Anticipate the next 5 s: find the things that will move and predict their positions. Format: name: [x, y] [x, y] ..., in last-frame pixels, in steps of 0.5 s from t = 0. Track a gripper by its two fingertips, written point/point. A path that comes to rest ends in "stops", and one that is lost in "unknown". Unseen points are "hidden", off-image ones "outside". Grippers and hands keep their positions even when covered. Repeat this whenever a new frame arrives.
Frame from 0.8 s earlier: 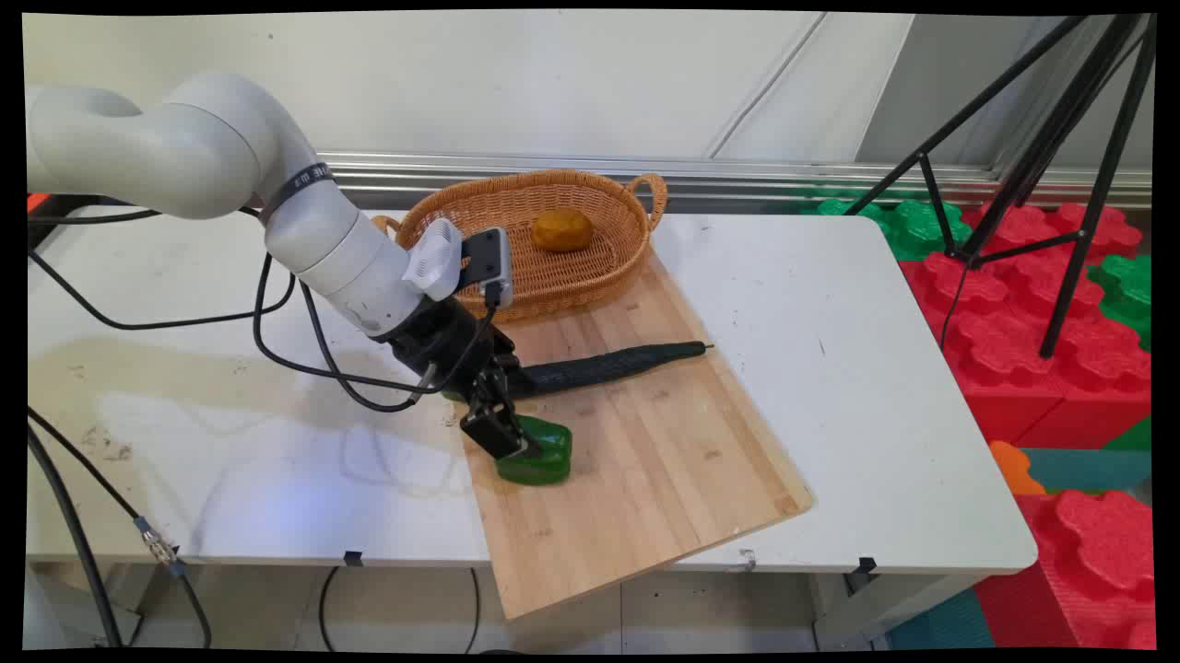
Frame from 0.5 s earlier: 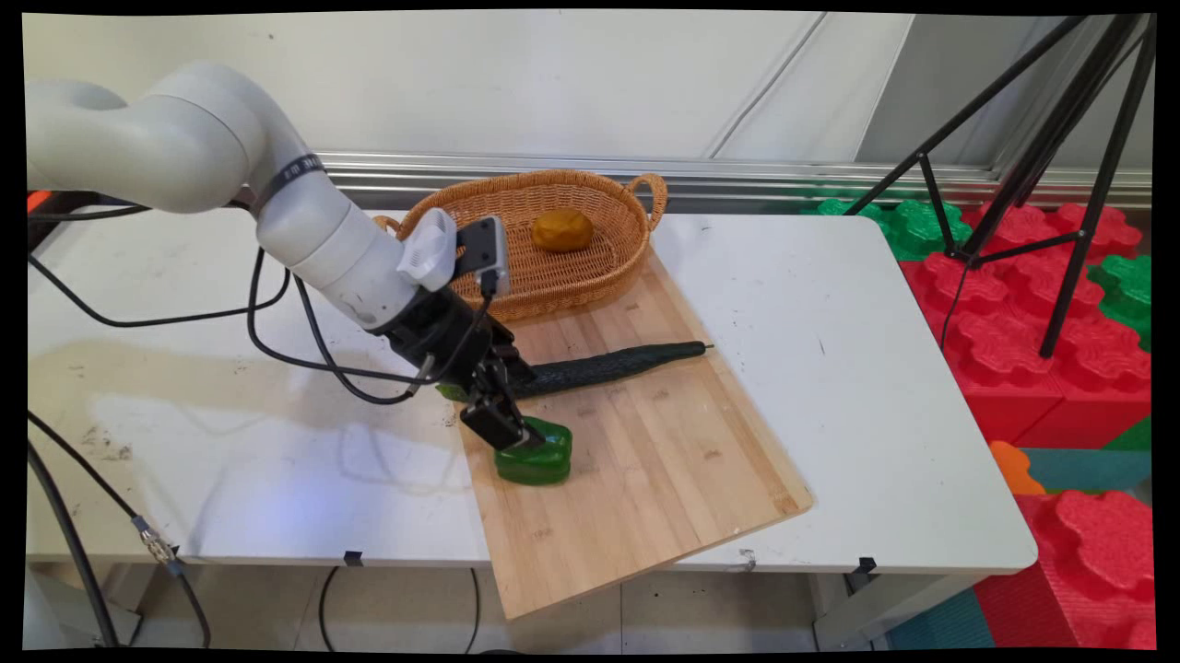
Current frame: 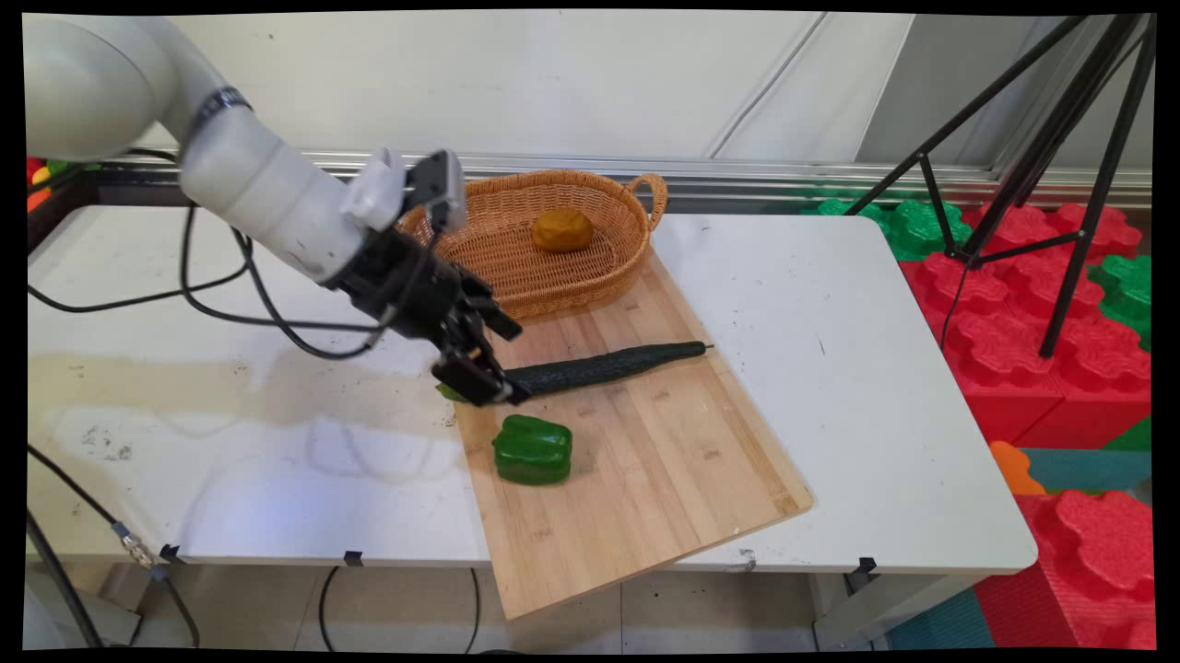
robot gripper: [524, 396]/[518, 331] [493, 327]/[485, 266] [471, 266]/[461, 207] [481, 234]/[470, 178] [504, 223]/[491, 171] [525, 233]/[513, 184] [547, 242]/[536, 197] [561, 246]/[550, 206] [567, 245]/[555, 209] [571, 242]/[560, 211] [562, 230]/[551, 199]

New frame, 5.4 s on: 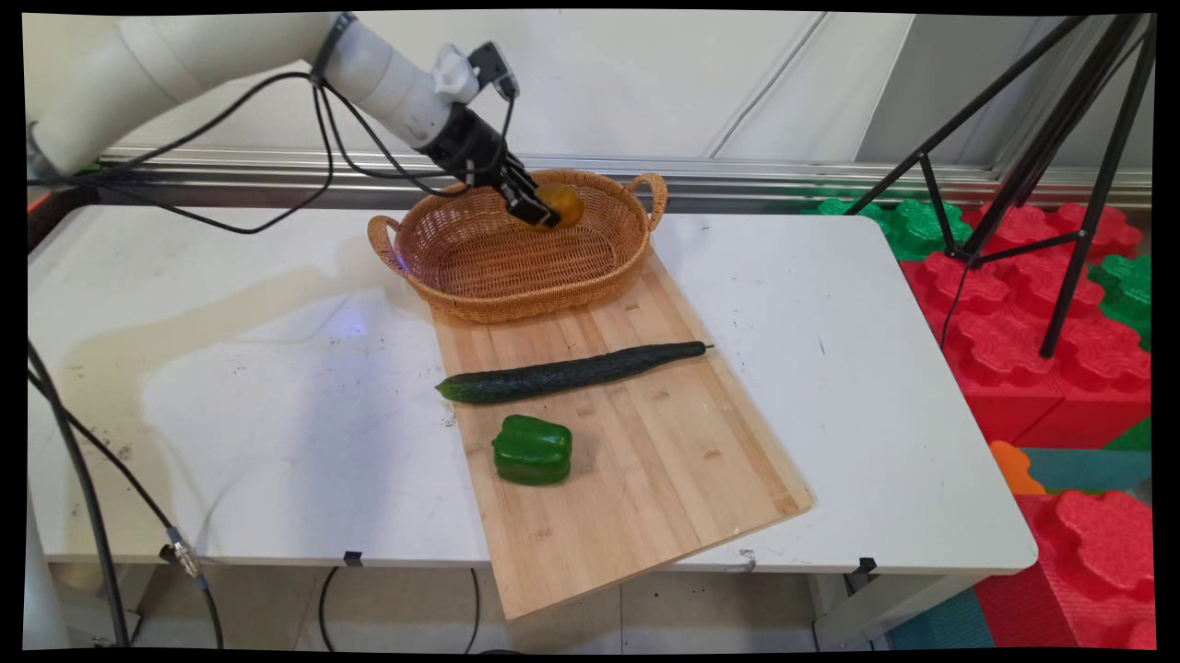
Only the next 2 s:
brown potato: [553, 206] [541, 196] [565, 239] [591, 286] [614, 326]
robot gripper: [555, 221]/[544, 190] [543, 212]/[530, 179] [566, 256]/[554, 220] [592, 303]/[580, 264] [614, 344]/[603, 302]

